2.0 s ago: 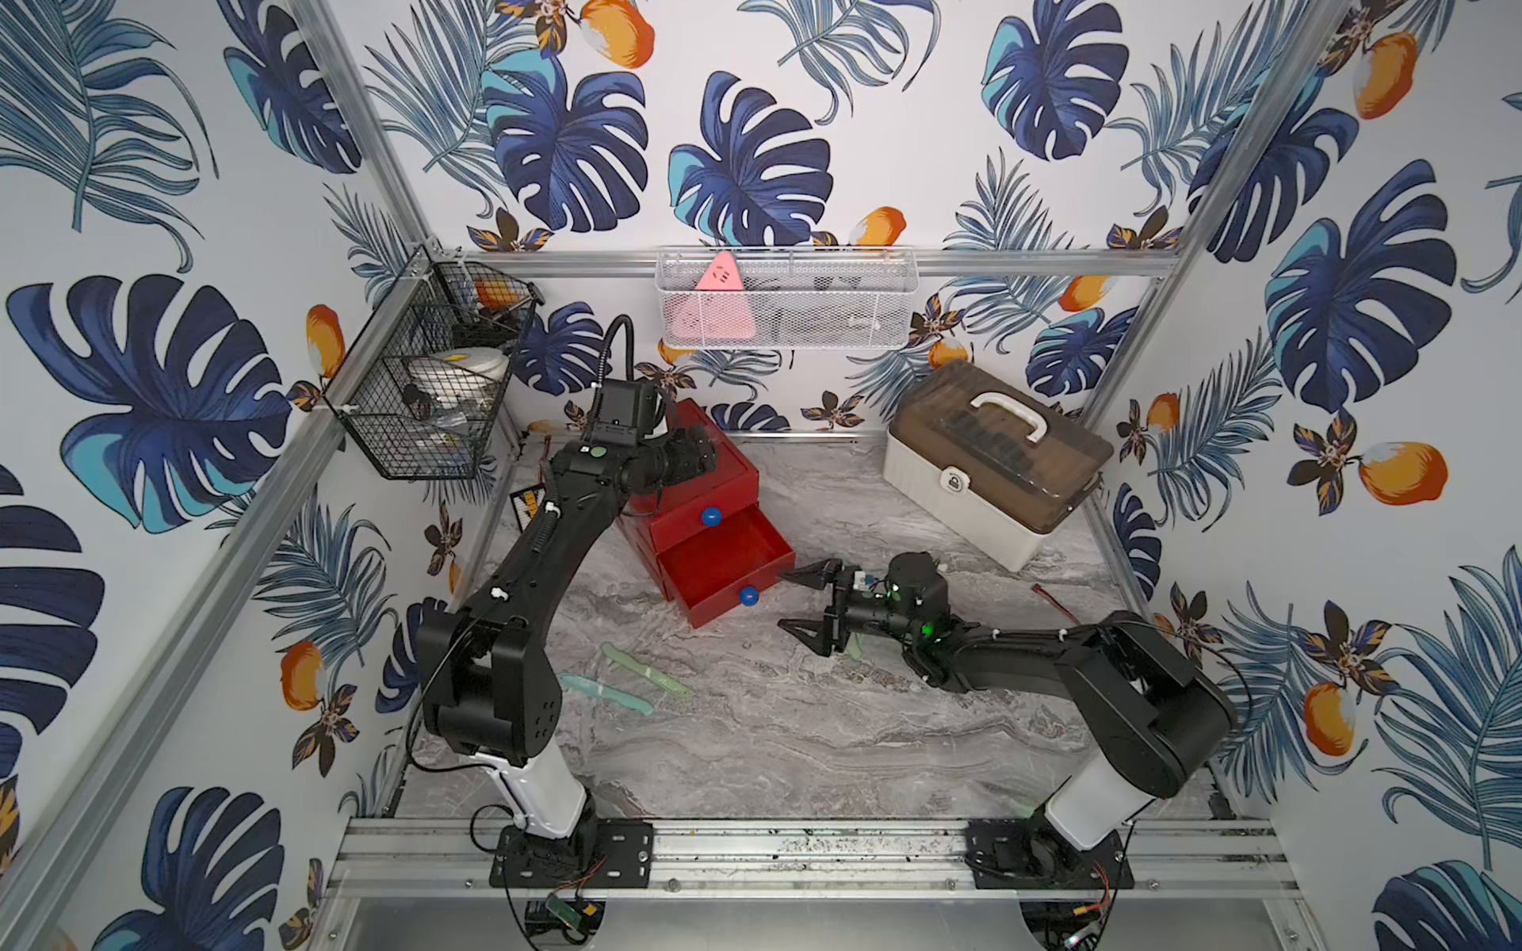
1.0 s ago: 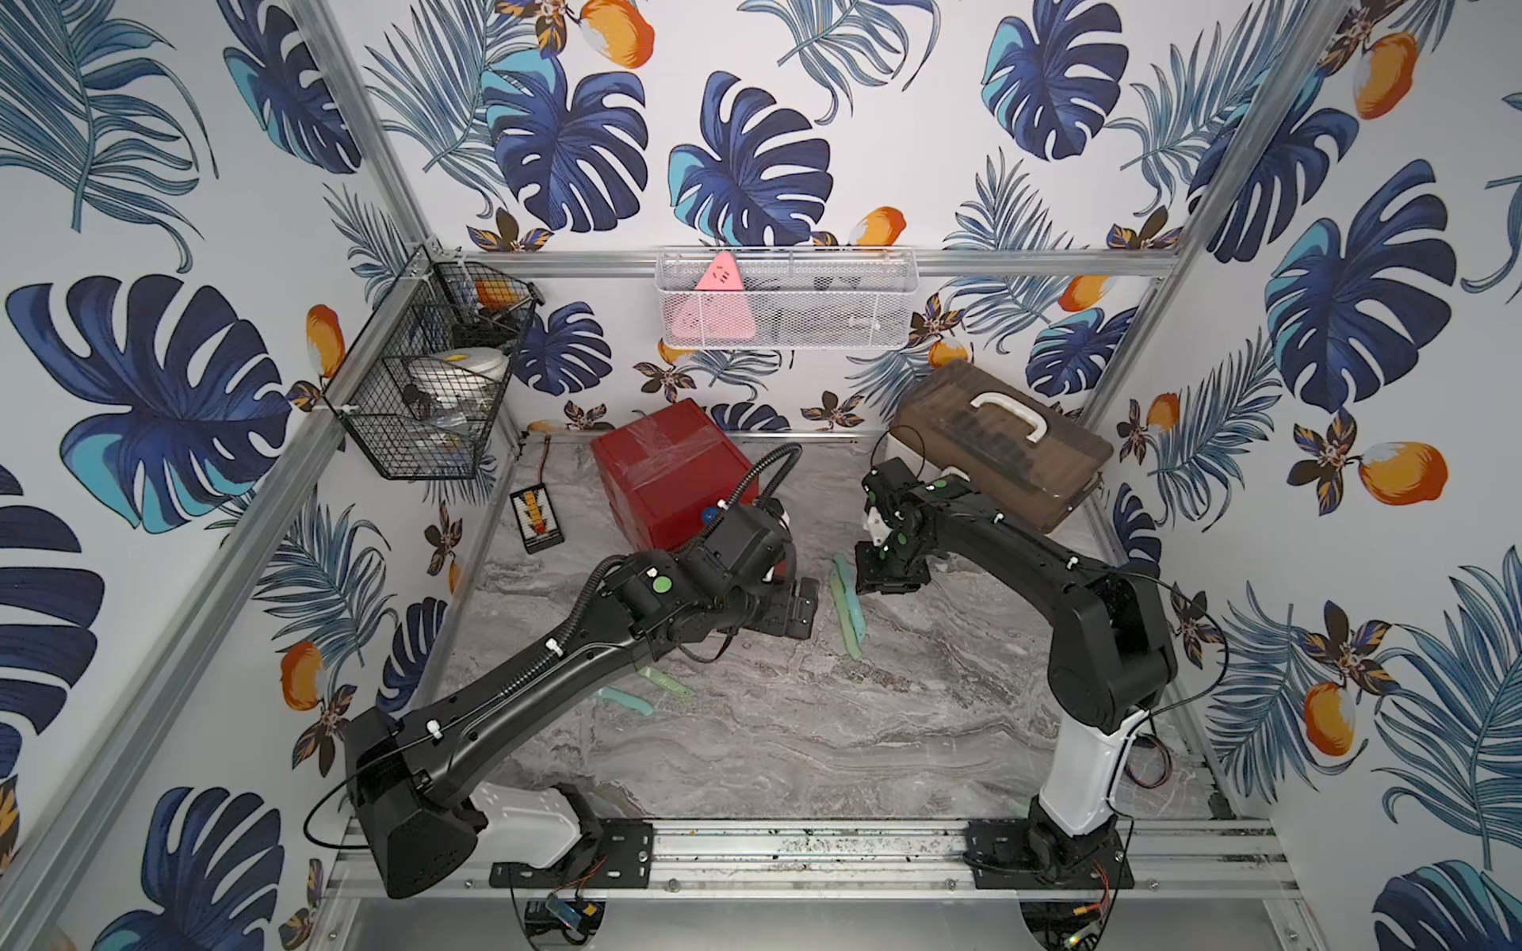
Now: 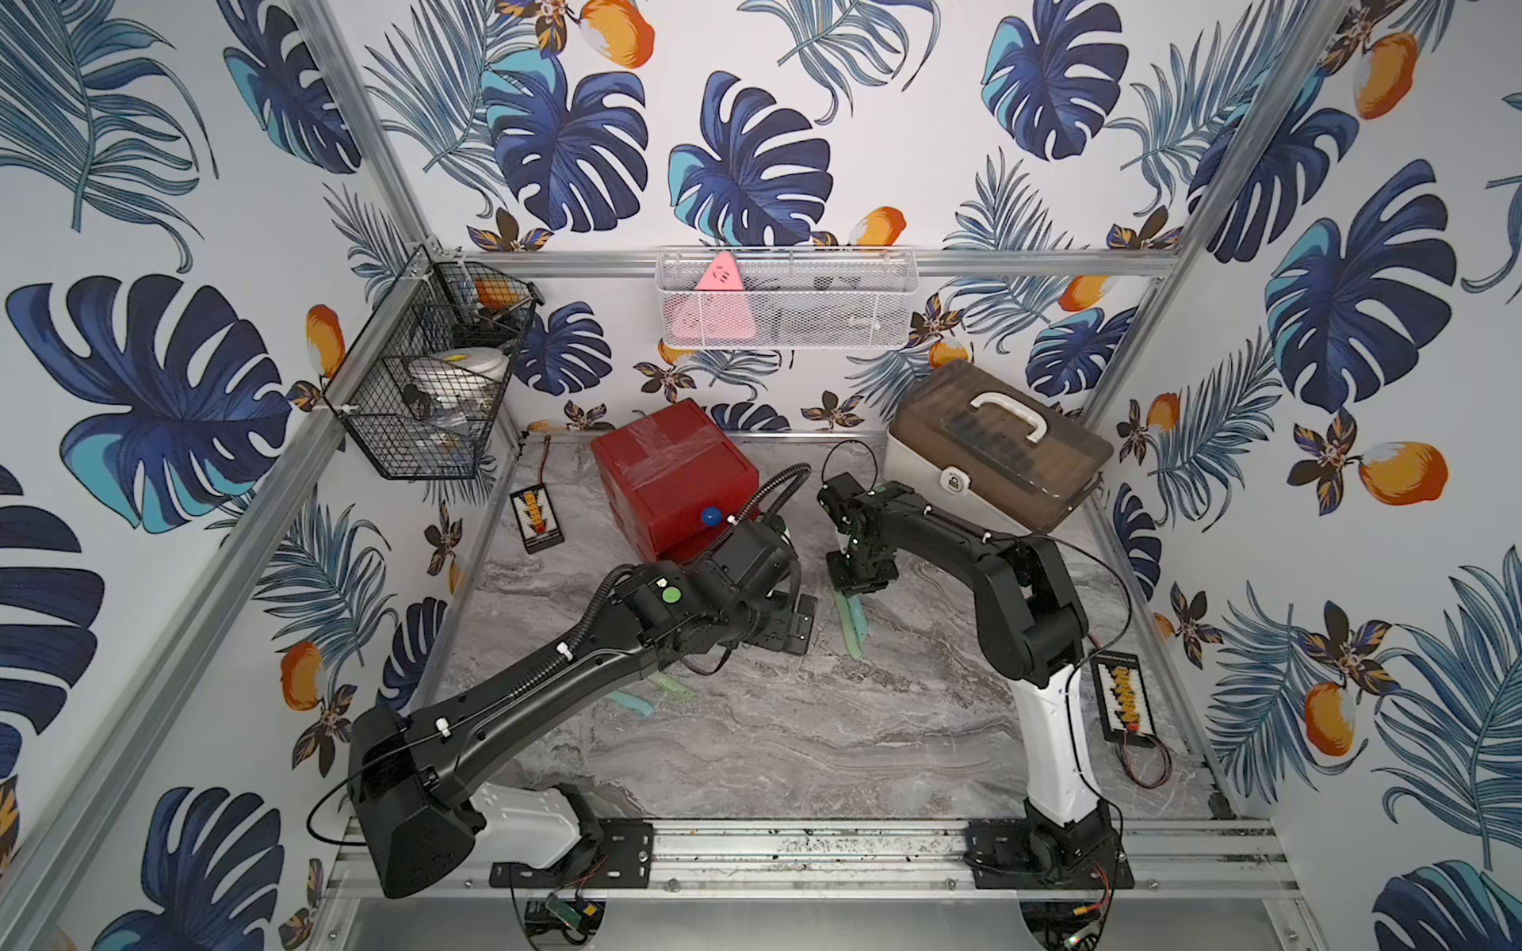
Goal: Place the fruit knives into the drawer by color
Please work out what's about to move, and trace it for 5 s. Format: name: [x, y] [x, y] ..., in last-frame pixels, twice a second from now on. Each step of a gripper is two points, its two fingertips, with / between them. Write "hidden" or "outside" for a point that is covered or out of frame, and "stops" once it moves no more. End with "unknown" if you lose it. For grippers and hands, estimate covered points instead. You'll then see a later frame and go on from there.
teal fruit knife: [851, 602] [863, 597] [877, 590] [863, 579] [804, 574] [740, 569] stops
robot's left gripper: [746, 604]/[811, 621] [746, 608]/[810, 624] [747, 606]/[811, 621] [731, 530]/[796, 535] [704, 454]/[770, 451] [689, 469]/[753, 465] [675, 498]/[741, 490] [608, 615]/[673, 582] [607, 727]/[635, 693] [605, 723]/[622, 693] [601, 718]/[618, 688]
robot's right gripper: [847, 594]/[863, 591] [850, 597]/[857, 596] [873, 589]/[879, 589] [864, 568]/[870, 572] [769, 537]/[773, 543] [730, 542]/[736, 556] [721, 517]/[739, 555] [744, 556]/[779, 595] [730, 638]/[770, 647] stops

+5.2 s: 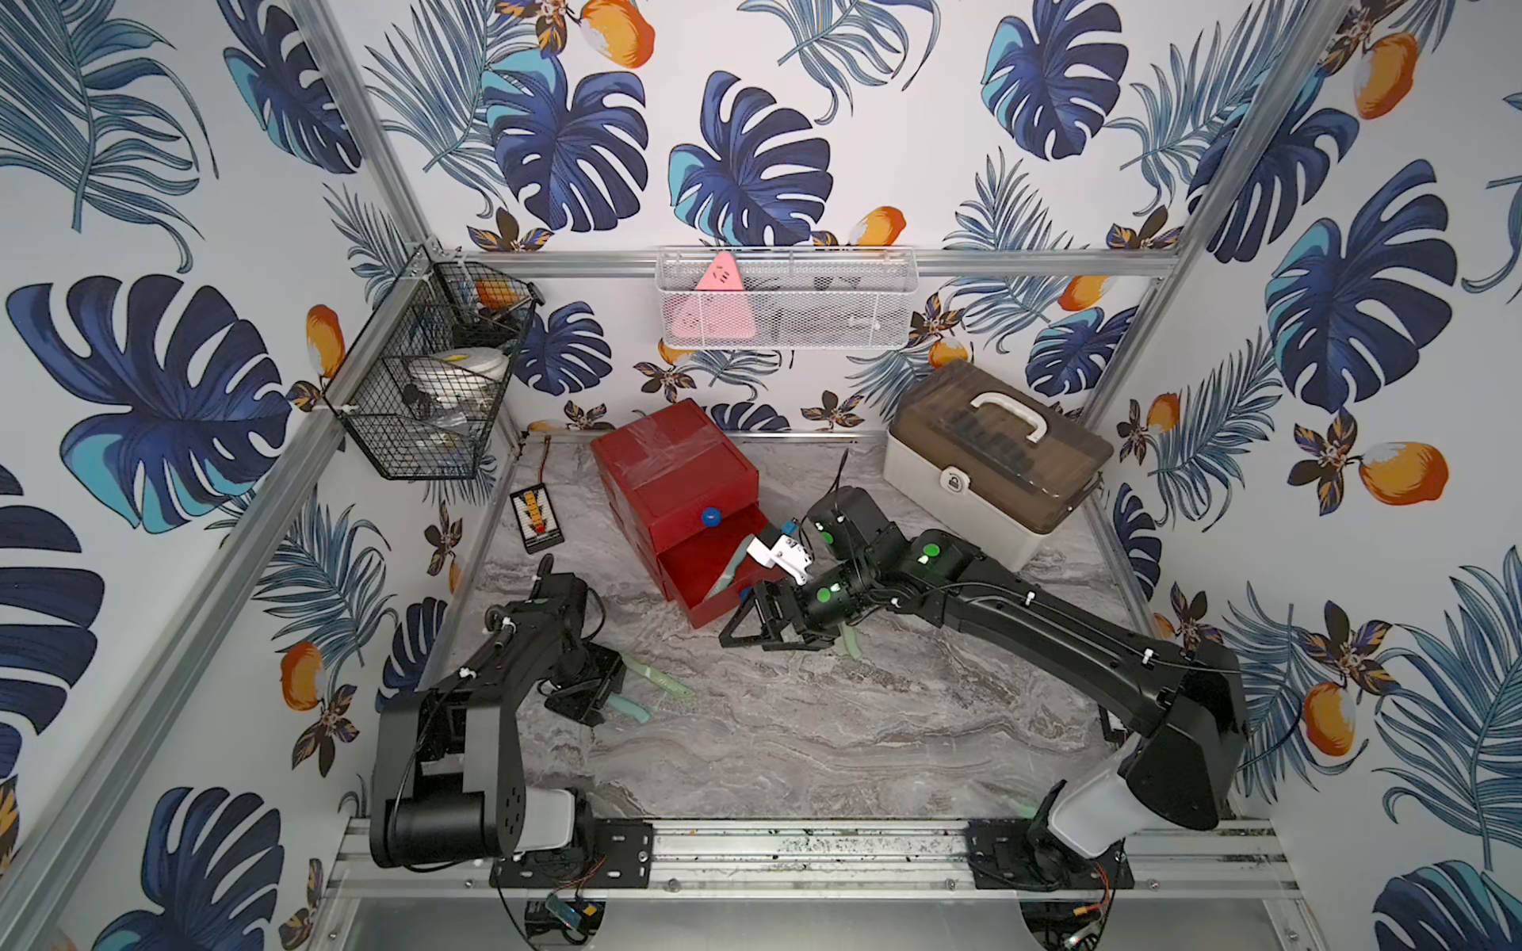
teal fruit knife: [606, 694] [602, 704] [605, 707] [616, 706] [642, 692] [666, 651] [687, 611] hidden [716, 561] [714, 556] [709, 544]
robot's left gripper: [601, 721]/[618, 691] [604, 722]/[613, 707] [606, 719]/[612, 710] [610, 714]/[618, 706] [639, 689]/[649, 684] [655, 643]/[666, 642] [701, 563]/[711, 568] [716, 543]/[727, 553] [706, 507]/[751, 532] [644, 453]/[685, 450] [663, 447]/[665, 446]
robot's right gripper: [722, 640]/[762, 646] [732, 630]/[771, 638] [740, 639]/[778, 648] [741, 647]/[779, 659] [766, 616]/[800, 633] [785, 602]/[816, 623] [791, 596]/[820, 621] [804, 584]/[832, 611] [828, 593]/[844, 617] [811, 591]/[811, 592] [755, 556]/[755, 557]

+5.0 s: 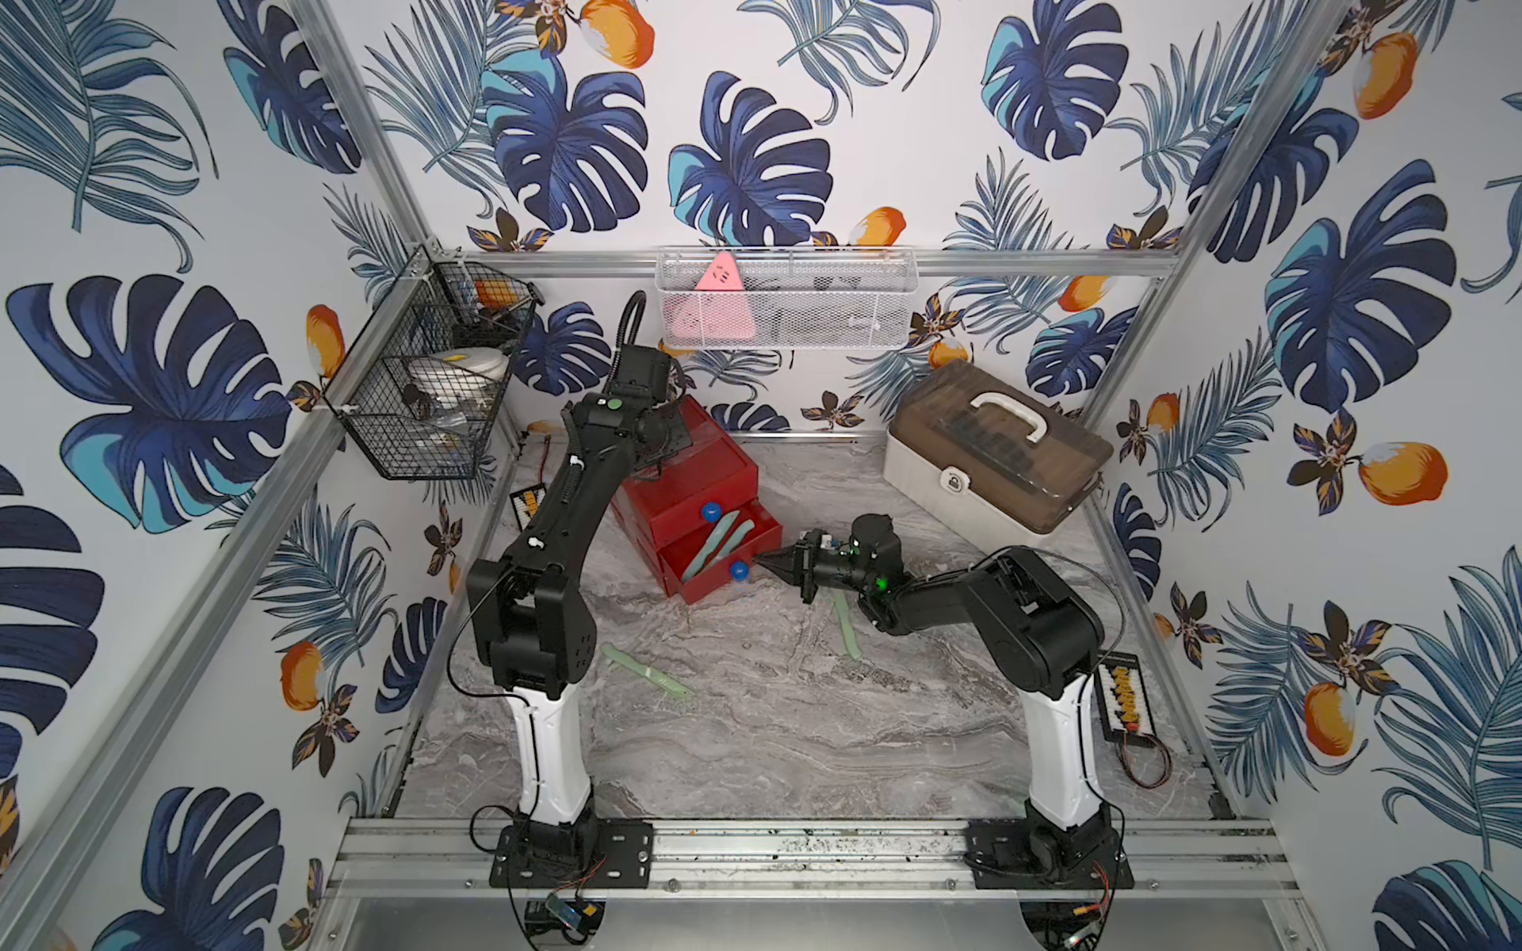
red drawer with blue knob: [716, 540] [690, 509] [690, 508] [693, 502] stops
robot's right gripper: [755, 556]/[755, 557] [714, 527]/[714, 529] [730, 551]/[732, 578] [716, 542]/[717, 566] [708, 535]/[708, 550] [714, 536]/[715, 553] [716, 526]/[717, 547] [713, 530]/[715, 544] [718, 533]/[719, 547] [732, 560]/[735, 574] [735, 552]/[742, 591]

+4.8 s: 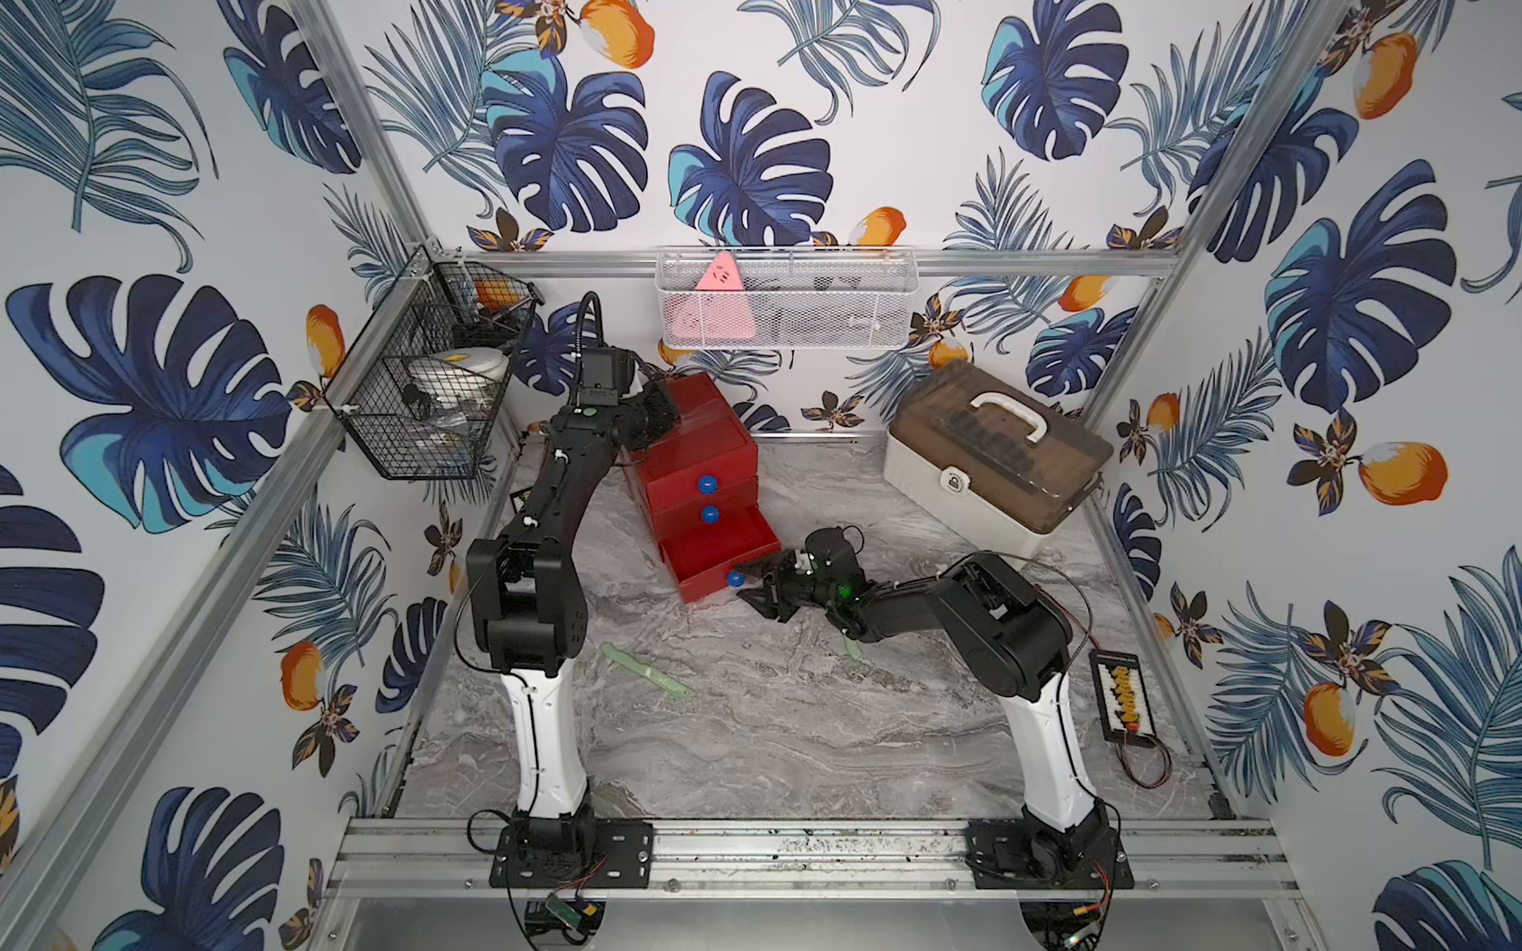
robot's left gripper: [674, 421]/[675, 420] [664, 421]/[696, 398] [677, 448]/[730, 426] [715, 557]/[775, 546] [720, 635]/[775, 621] [724, 639]/[779, 624] [725, 646]/[779, 632] [724, 651]/[778, 637] [726, 651]/[779, 637] [727, 647]/[781, 634] [726, 613]/[778, 598]
robot's right gripper: [735, 567]/[739, 592] [763, 538]/[777, 589] [813, 540]/[856, 574] [842, 601]/[894, 608] [836, 626]/[885, 624] [829, 631]/[860, 625] [829, 637]/[859, 630] [831, 629]/[857, 624] [842, 625]/[848, 624] [841, 615]/[849, 613] [824, 587]/[832, 587]

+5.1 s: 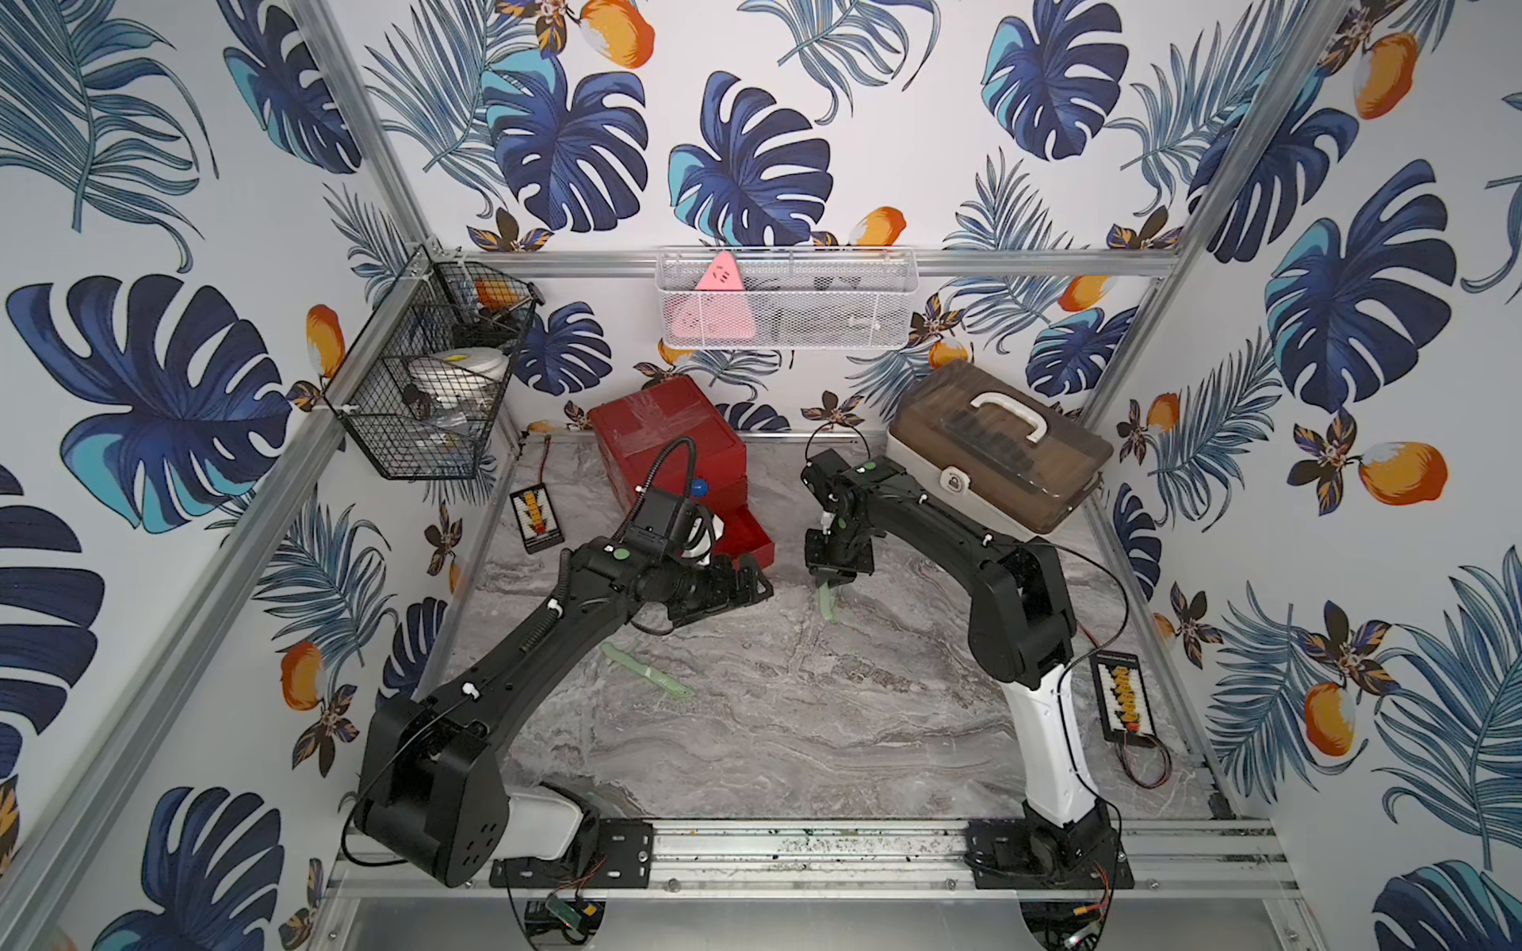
light green fruit knife: [830, 587] [773, 563] [733, 544] [714, 546] [701, 556] stops
robot's left gripper: [720, 607]/[772, 591] [686, 560]/[739, 543] [684, 566]/[736, 548] [681, 570]/[734, 550] [649, 618]/[705, 587] [623, 679]/[673, 640] [618, 703]/[656, 664] [624, 693]/[650, 665] [628, 693]/[648, 671] stops
robot's right gripper: [818, 584]/[827, 585] [760, 555]/[767, 561] [722, 544]/[727, 551] [713, 515]/[729, 545] [753, 514]/[779, 560] [745, 575]/[772, 604] [735, 603]/[766, 618] [738, 610]/[775, 615] stops

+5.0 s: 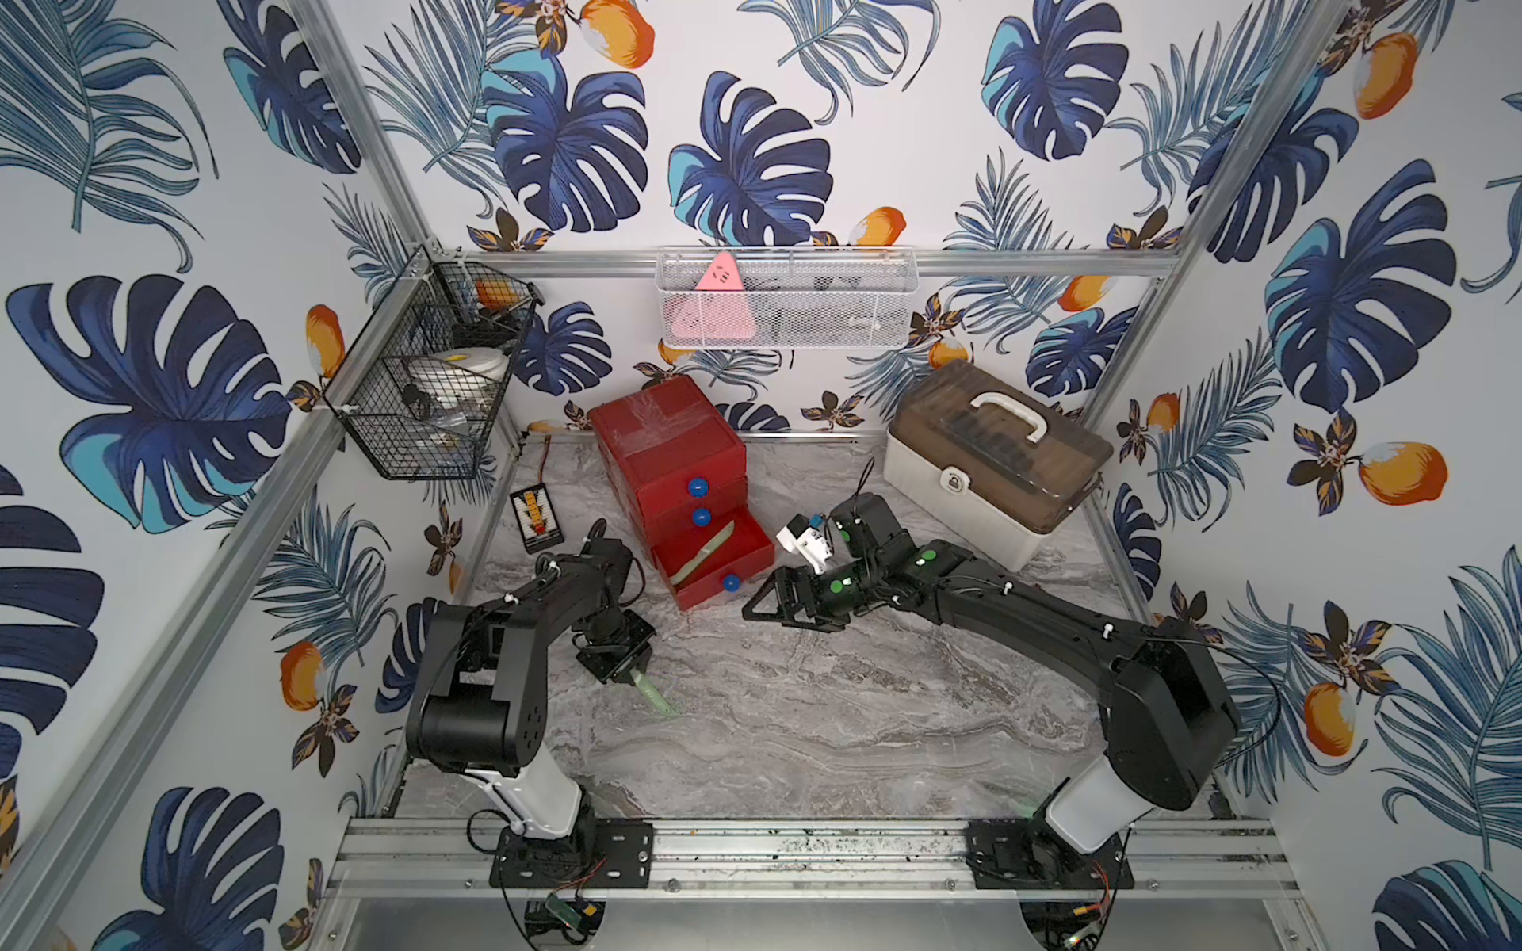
light green fruit knife: [701, 556] [701, 556] [701, 556] hidden hidden hidden hidden [701, 556] [693, 552] [680, 525] hidden
light green fruit knife: [635, 678] [642, 655] [667, 636] [692, 616] hidden hidden [711, 559] [711, 559] [703, 554] [690, 528] hidden
red drawer with blue knob: [709, 554] [709, 554] [709, 554] [709, 554] [709, 554] [709, 554] [709, 554] [708, 554] [705, 550] [689, 525] [677, 513]
robot's left gripper: [631, 682]/[642, 671] [633, 642]/[645, 633] [662, 630]/[675, 629] [701, 560]/[713, 565] [720, 526]/[730, 533] [702, 511]/[737, 537] [719, 453]/[773, 470] [646, 444]/[650, 443] stops
robot's right gripper: [745, 613]/[782, 621] [766, 605]/[801, 618] [786, 608]/[819, 625] [816, 619]/[847, 639] [825, 615]/[857, 639] [827, 606]/[859, 632] [829, 607]/[829, 608] [787, 588]/[787, 589] [746, 574]/[746, 575] [708, 535]/[708, 536] [697, 520]/[698, 522]

